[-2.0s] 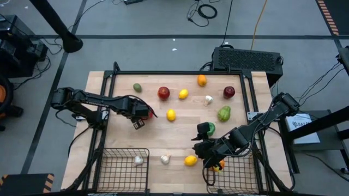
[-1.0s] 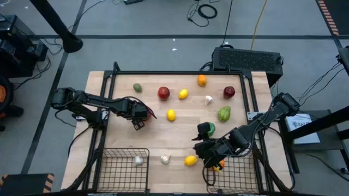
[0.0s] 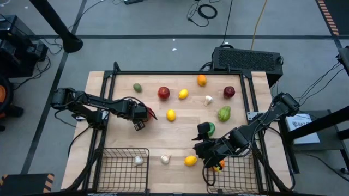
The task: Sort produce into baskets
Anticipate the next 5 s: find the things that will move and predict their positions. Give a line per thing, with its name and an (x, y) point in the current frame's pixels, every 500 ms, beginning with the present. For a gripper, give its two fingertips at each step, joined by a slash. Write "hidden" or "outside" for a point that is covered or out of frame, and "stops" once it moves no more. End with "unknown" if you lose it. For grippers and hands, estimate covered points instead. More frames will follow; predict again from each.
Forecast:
red bell pepper: (146, 114) (144, 112) (137, 123) (126, 148) (118, 169) stops
robot's left gripper: (137, 113)/(139, 117) (138, 115)/(139, 116) (133, 125)/(133, 126) (111, 157)/(112, 158) (103, 176)/(104, 178) (103, 173)/(103, 175) (102, 169)/(103, 172) (119, 162)/(119, 165) (154, 133)/(155, 136) (152, 127)/(154, 130) (162, 132)/(162, 134)
robot's right gripper: (193, 147)/(192, 140) (193, 147)/(192, 140) (194, 147)/(193, 140) (194, 147)/(192, 140) (194, 147)/(192, 140) (194, 147)/(192, 140) (194, 147)/(192, 140) (193, 146)/(192, 139) (182, 132)/(182, 125) (171, 111)/(172, 105) (175, 85)/(176, 79)

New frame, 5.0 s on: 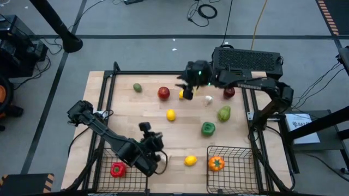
red pomegranate: (164, 93) (164, 93) (164, 93) (164, 93) (164, 93) (167, 97) (184, 115) (202, 134) (217, 150) (227, 158) (233, 164)
robot's left gripper: (162, 132)/(162, 134) (156, 125)/(157, 127) (156, 125)/(157, 127) (157, 121)/(158, 124) (157, 121)/(158, 124) (157, 121)/(158, 123) (156, 122)/(157, 124) (156, 125)/(157, 128) (158, 127)/(159, 129) stops
robot's right gripper: (175, 85)/(176, 79) (165, 92)/(166, 87) (164, 91)/(166, 86) (163, 92)/(165, 87) (163, 91)/(164, 88) (164, 89)/(164, 89) (169, 93)/(169, 93) (192, 114)/(192, 114) (223, 152)/(223, 152) (237, 164)/(237, 164) (235, 161)/(235, 161)

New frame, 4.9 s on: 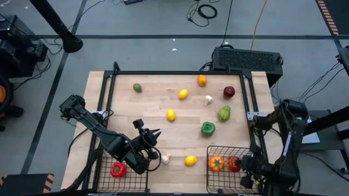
robot's left gripper: (160, 129)/(161, 131) (160, 129)/(161, 131) (160, 130)/(162, 132) (161, 119)/(162, 122) (162, 98)/(163, 100) (140, 80)/(140, 87) (139, 79)/(137, 86) (136, 83)/(137, 90) (137, 83)/(143, 87) (134, 87)/(141, 89) (136, 89)/(144, 89)
robot's right gripper: (235, 161)/(235, 161) (234, 161)/(234, 161) (233, 163)/(234, 160) (227, 161)/(229, 155) (211, 133)/(214, 128) (205, 119)/(206, 114) (190, 126)/(190, 121) (186, 127)/(186, 122) (185, 127)/(185, 122) (185, 128)/(185, 123) (179, 137)/(178, 132)

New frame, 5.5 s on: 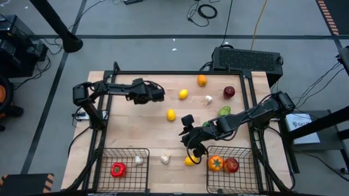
robot's left gripper: (134, 90)/(147, 87) (133, 93)/(145, 90) (132, 94)/(143, 89) (132, 93)/(143, 89) (131, 92)/(142, 88) (132, 91)/(142, 87) (133, 91)/(141, 88) (135, 90)/(140, 88) (137, 92)/(142, 91) (146, 97)/(151, 97) (159, 100)/(165, 103)
robot's right gripper: (181, 140)/(179, 135) (182, 145)/(179, 140) (183, 146)/(180, 141) (183, 146)/(180, 141) (184, 148)/(181, 143) (184, 148)/(181, 143) (184, 148)/(181, 143) (184, 148)/(181, 143) (184, 148)/(181, 143) (184, 148)/(181, 143) (199, 152)/(196, 146)

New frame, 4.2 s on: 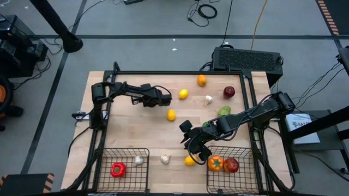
green avocado: hidden hidden hidden (200, 137) (212, 154) (214, 158) (213, 159) (213, 160) (216, 163) (221, 167) hidden
robot's left gripper: (141, 95)/(146, 94) (152, 98)/(157, 99) (166, 104)/(171, 109) (196, 134)/(198, 142) (209, 151)/(210, 158) (210, 156)/(211, 163) (210, 155)/(211, 163) (210, 156)/(210, 164) (210, 151)/(210, 164) (200, 141)/(203, 155) (198, 142)/(200, 156)
robot's right gripper: (184, 148)/(181, 143) (188, 147)/(185, 143) (204, 148)/(203, 142) (220, 151)/(219, 144) (226, 159)/(225, 151) (218, 163)/(216, 150) (214, 164)/(212, 154) (213, 164)/(211, 156) (215, 165)/(213, 157) (238, 170)/(237, 161) (247, 172)/(247, 163)

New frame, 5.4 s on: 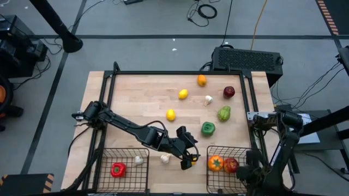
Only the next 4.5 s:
robot's left gripper: (198, 142)/(200, 155) (194, 145)/(196, 158) (187, 155)/(189, 168) (169, 149)/(173, 160) (168, 146)/(174, 156) (166, 150)/(172, 159) (165, 150)/(171, 160) (165, 150)/(168, 157) (166, 153)/(167, 157) (166, 148)/(167, 151)
robot's right gripper: (249, 172)/(249, 163) (249, 171)/(250, 159) (220, 158)/(222, 148) (220, 157)/(220, 148) (215, 150)/(216, 141) stops

